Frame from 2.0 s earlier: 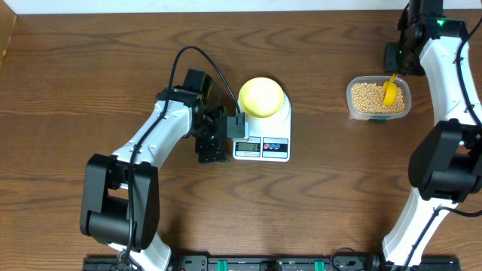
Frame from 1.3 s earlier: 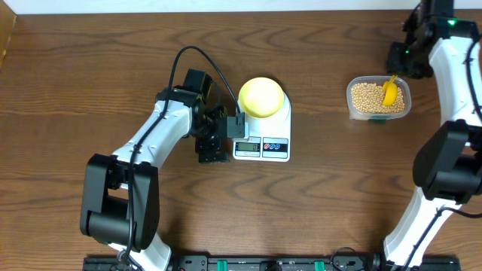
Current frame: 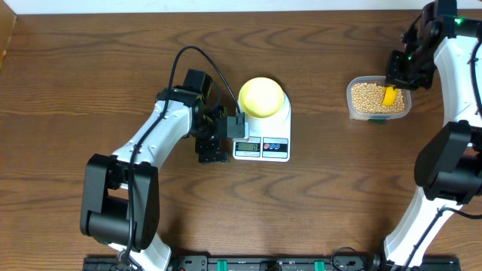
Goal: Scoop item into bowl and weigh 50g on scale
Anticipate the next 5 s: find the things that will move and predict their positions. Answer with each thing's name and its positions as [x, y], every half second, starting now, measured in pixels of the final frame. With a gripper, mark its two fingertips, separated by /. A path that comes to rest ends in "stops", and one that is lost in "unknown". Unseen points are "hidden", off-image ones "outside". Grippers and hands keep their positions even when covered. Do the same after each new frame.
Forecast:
robot's right gripper: [386, 83]/[393, 85] [391, 68]/[401, 71] [394, 81]/[397, 82] [389, 79]/[399, 82] [390, 83]/[396, 85] [394, 86]/[394, 86] [389, 86]/[389, 86] [391, 87]/[391, 87] [389, 88]/[389, 88] [392, 89]/[392, 89] [401, 86]/[401, 86]

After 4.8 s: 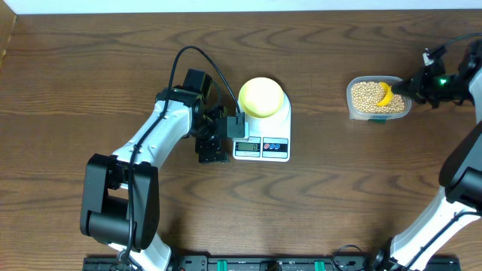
yellow plastic scoop: [386, 93] [391, 86] [390, 81] [379, 70] [359, 59] [329, 53] [302, 56] [287, 61] [278, 66] [269, 70] [267, 73]
robot's right gripper: [394, 88]/[394, 88] [406, 83]/[406, 83] [406, 78]/[406, 78] [403, 69]/[403, 69] [375, 57]/[375, 57] [344, 50]/[344, 50] [317, 52]/[317, 52] [296, 58]/[296, 58] [287, 63]/[287, 63] [284, 66]/[284, 66] [284, 72]/[284, 72]

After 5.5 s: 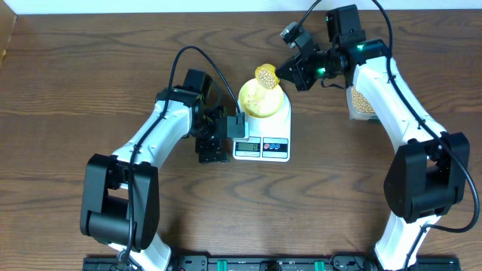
yellow plastic scoop: [268, 75] [266, 75] [264, 76] [260, 77] [265, 71] [293, 46] [321, 41] [349, 42] [386, 54] [405, 77] [389, 90]
robot's right gripper: [277, 74]/[277, 74] [277, 72]/[277, 72] [270, 78]/[270, 78] [265, 80]/[265, 80] [266, 72]/[266, 72] [299, 45]/[299, 45] [330, 34]/[330, 34] [344, 31]/[344, 31] [394, 44]/[394, 44] [404, 68]/[404, 68] [383, 86]/[383, 86]

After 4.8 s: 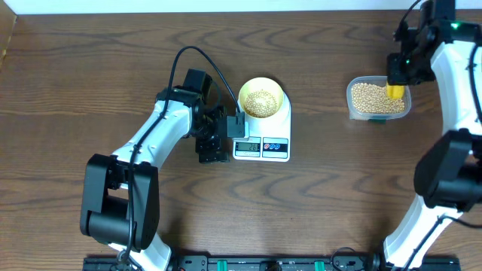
yellow plastic scoop: [395, 87] [381, 94] [381, 92] [387, 90] [393, 91] [388, 82] [366, 71] [332, 59] [283, 57] [265, 62] [265, 67]
robot's right gripper: [394, 80]/[394, 80] [376, 86]/[376, 86] [383, 83]/[383, 83] [398, 84]/[398, 84] [406, 84]/[406, 84] [404, 76]/[404, 76] [391, 66]/[391, 66] [344, 53]/[344, 53] [296, 51]/[296, 51] [278, 57]/[278, 57] [276, 57]/[276, 57]

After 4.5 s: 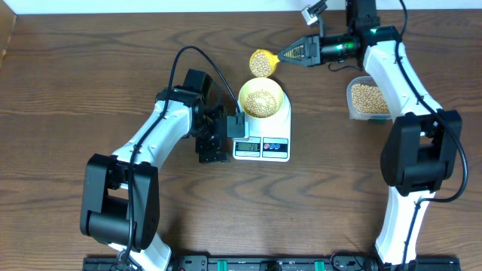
yellow plastic scoop: [265, 62] [265, 67] [266, 71] [266, 76] [266, 76] [264, 64] stops
robot's right gripper: [278, 57]/[278, 57] [276, 57]/[276, 57] [279, 65]/[279, 65] [274, 71]/[274, 71] [274, 71]/[274, 71] [275, 60]/[275, 60] stops

